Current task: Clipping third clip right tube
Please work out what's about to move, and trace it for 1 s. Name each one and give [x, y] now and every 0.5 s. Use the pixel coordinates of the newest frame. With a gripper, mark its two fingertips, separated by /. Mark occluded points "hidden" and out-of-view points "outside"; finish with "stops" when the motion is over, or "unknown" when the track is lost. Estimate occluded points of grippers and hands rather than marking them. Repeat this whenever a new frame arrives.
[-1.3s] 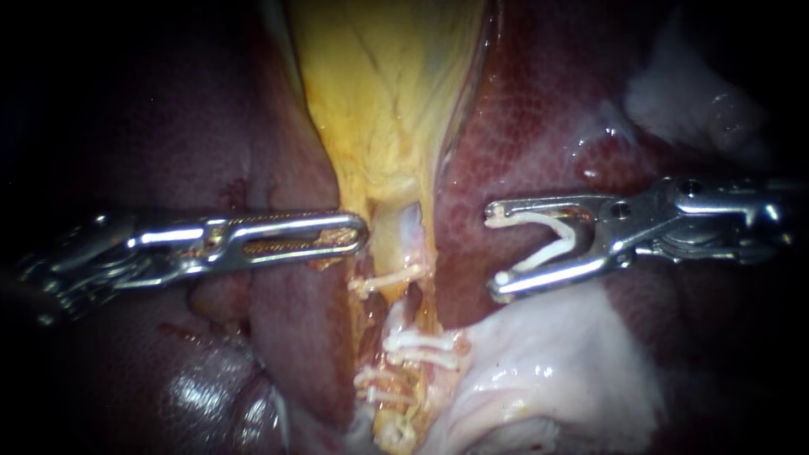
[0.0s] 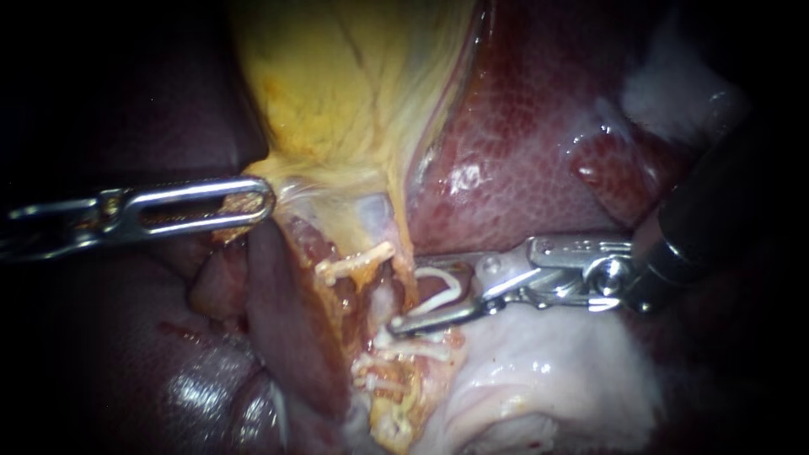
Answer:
white surgical clip: [421, 297] [404, 326] [391, 308]
left gripper: [273, 196]/[267, 209] [267, 181]/[260, 193] [267, 181]/[260, 193]
right gripper: [393, 264]/[391, 327] [369, 296]/[372, 363] [360, 300]/[355, 325]

